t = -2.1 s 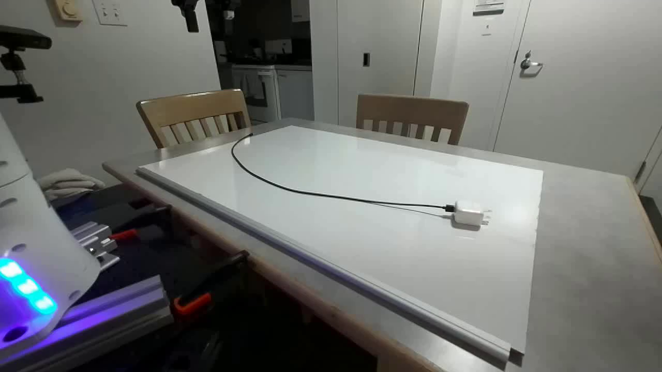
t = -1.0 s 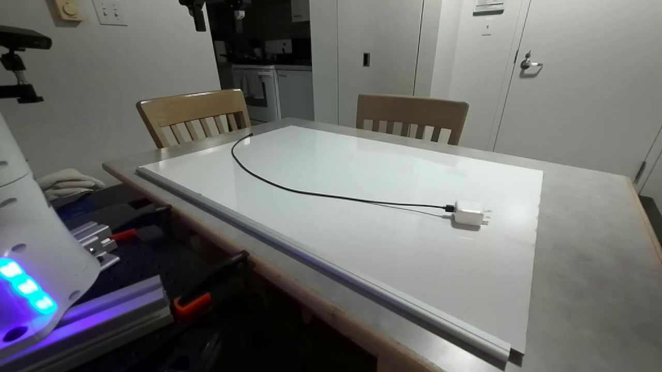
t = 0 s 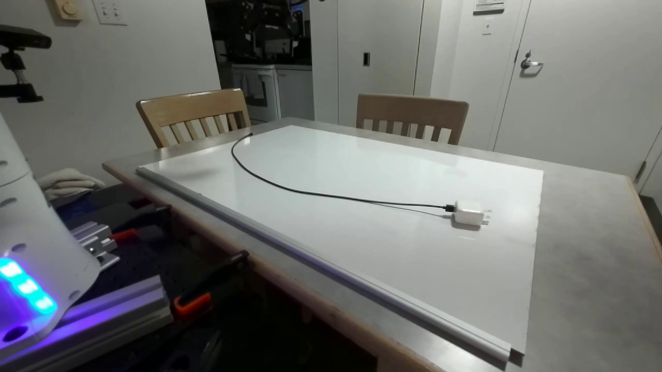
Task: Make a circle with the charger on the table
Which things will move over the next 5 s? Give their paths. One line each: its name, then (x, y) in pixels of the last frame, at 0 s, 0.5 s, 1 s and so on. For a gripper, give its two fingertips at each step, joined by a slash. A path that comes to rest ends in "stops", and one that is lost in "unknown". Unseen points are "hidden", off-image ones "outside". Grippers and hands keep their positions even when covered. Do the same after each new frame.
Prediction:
gripper: (291, 56)/(257, 52) (291, 55)/(257, 51) (284, 48)/(252, 43) (281, 49)/(252, 44) (274, 51)/(244, 43) (246, 55)/(216, 48) (247, 59)/(217, 54) (246, 60)/(217, 56) (259, 60)/(232, 64) (260, 69)/(234, 72) (259, 78)/(233, 80)

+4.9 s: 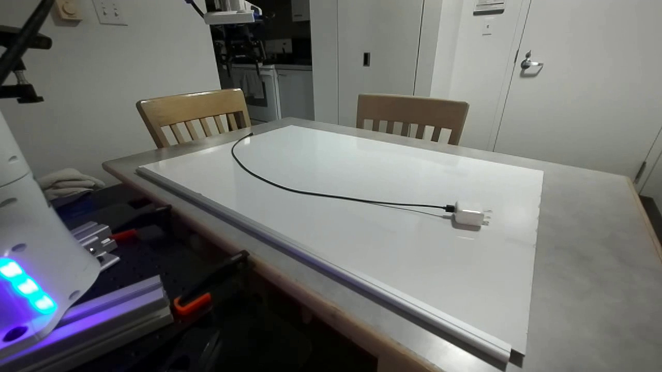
gripper: (259, 75)/(233, 77) (250, 88)/(225, 88) (239, 102)/(213, 100) (238, 108)/(212, 106) (242, 118)/(216, 117) (246, 124)/(221, 124) (249, 130)/(224, 130) (253, 131)/(230, 131) (255, 130)/(232, 131) (254, 133)/(236, 133) (251, 134)/(239, 134)

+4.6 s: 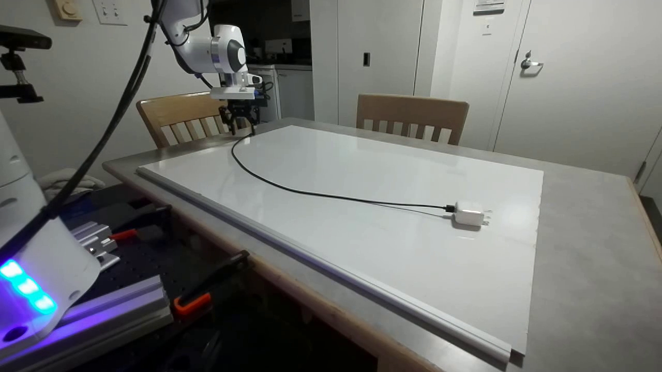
white charger with black cable: (341, 192) (341, 192) (341, 192) (341, 192) (341, 192) (340, 191) (336, 190) (336, 190) (336, 190) (333, 191) (328, 191)
gripper: (254, 133)/(236, 133) (251, 134)/(239, 134) (250, 135)/(241, 135) (246, 135)/(245, 135) (250, 134)/(249, 134) (259, 126)/(258, 126) (258, 129)/(257, 129) (258, 129)/(257, 129) (258, 129)/(257, 129) (265, 137)/(264, 137) (263, 147)/(262, 147)

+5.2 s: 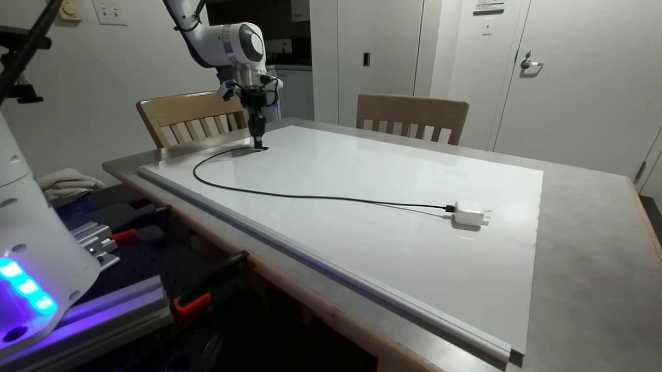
white charger with black cable: (326, 191) (327, 192) (329, 192) (330, 192) (333, 192) (335, 193) (337, 193) (341, 192) (348, 193) (352, 195) (354, 195)
gripper: (260, 148)/(260, 148) (265, 150)/(265, 150) (279, 153)/(280, 154) (281, 154)/(281, 154) (291, 155)/(292, 155) (304, 157)/(305, 157) (300, 163)/(301, 162) (319, 159)/(320, 159) (337, 166)/(338, 166) (344, 185)/(346, 185) (330, 186)/(345, 183)

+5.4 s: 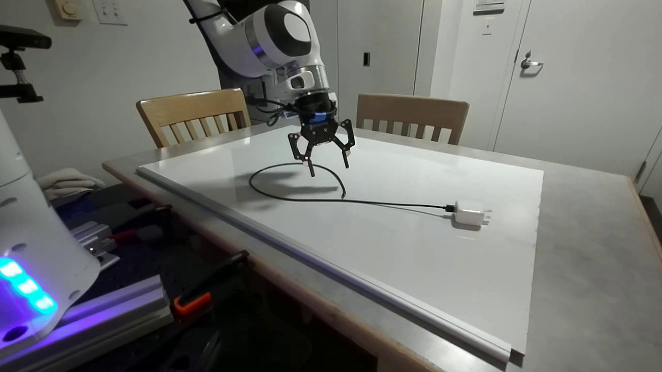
gripper: (316, 174)/(346, 165) (304, 159)/(342, 153) (304, 160)/(341, 153) (325, 167)/(361, 159) (333, 173)/(366, 165) (368, 172)/(389, 158) (413, 183)/(419, 160) (409, 179)/(415, 157) (427, 180)/(429, 153) (411, 190)/(404, 157) (406, 194)/(400, 161)

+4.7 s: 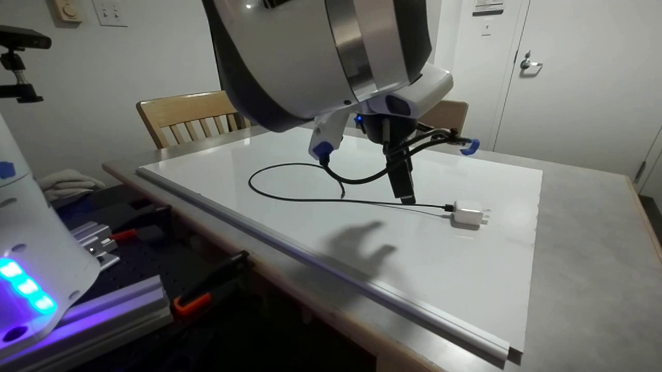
gripper: (408, 197)/(402, 163) (405, 194)/(399, 161) (410, 200)/(403, 169) (438, 216)/(428, 183) (449, 217)/(437, 184) (455, 213)/(441, 180) (453, 211)/(438, 178) (489, 213)/(472, 179) (488, 216)/(472, 181) (477, 216)/(463, 182) (472, 223)/(458, 190)

